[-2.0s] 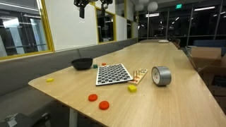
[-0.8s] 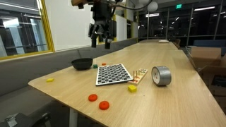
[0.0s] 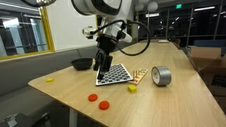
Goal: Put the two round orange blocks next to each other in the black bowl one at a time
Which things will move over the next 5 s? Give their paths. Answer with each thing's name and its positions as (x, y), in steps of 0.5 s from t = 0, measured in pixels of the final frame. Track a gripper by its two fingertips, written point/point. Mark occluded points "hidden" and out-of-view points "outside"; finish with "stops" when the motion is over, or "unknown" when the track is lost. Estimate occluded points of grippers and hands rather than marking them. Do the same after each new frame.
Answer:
gripper: (100, 80)/(96, 72) (95, 88)/(93, 79) (89, 97)/(88, 86) (88, 100)/(88, 89) (93, 103)/(93, 91) (94, 103)/(94, 91) (94, 102)/(94, 90) (93, 102)/(93, 89) (88, 102)/(90, 89) (88, 102)/(91, 90) (89, 103)/(93, 91)

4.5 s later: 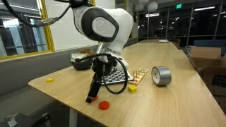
round orange block: (93, 98) (93, 98) (93, 98) (93, 97) (94, 95) (101, 86) (109, 70) (111, 60) (108, 57) (105, 54) (98, 53)
gripper: (88, 102)/(91, 90) (89, 103)/(93, 91) (91, 104)/(94, 92) (92, 102)/(95, 92) (94, 98)/(95, 92) (101, 93)/(99, 88) (113, 70)/(109, 67) (114, 61)/(109, 59) (112, 58)/(106, 57) (108, 54)/(103, 54) (103, 52)/(99, 52)

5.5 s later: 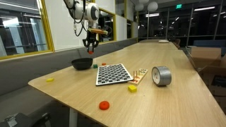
round orange block: (91, 53) (84, 54) hidden hidden hidden hidden hidden hidden hidden hidden hidden
gripper: (93, 52)/(89, 52) (86, 54)/(82, 54) (92, 54)/(85, 53) (115, 53)/(104, 53) (125, 61)/(112, 61) (117, 78)/(99, 76) (101, 91)/(87, 86) (96, 100)/(89, 93) (102, 110)/(97, 99) (102, 113)/(97, 99) (103, 113)/(97, 98)

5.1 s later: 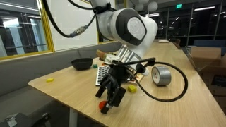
round orange block: (104, 105) (104, 105) (104, 105) (107, 98) (111, 74) (108, 61) (105, 58) (102, 55) (95, 52) (89, 51) (85, 51)
gripper: (103, 113)/(97, 98) (104, 113)/(98, 98) (102, 112)/(98, 103) (105, 106)/(102, 99) (114, 75)/(109, 73) (110, 63)/(104, 62) (109, 59)/(104, 59) (105, 55)/(100, 55) (98, 53)/(94, 53) (91, 52)/(88, 52) (86, 52)/(83, 51)

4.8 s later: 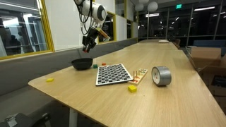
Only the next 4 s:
gripper: (88, 53)/(85, 51) (84, 52)/(81, 51) (85, 53)/(81, 51) (96, 52)/(88, 49) (118, 43)/(109, 42) (131, 39)/(117, 39) (125, 38)/(107, 38) (115, 35)/(95, 36) (116, 34)/(95, 37)

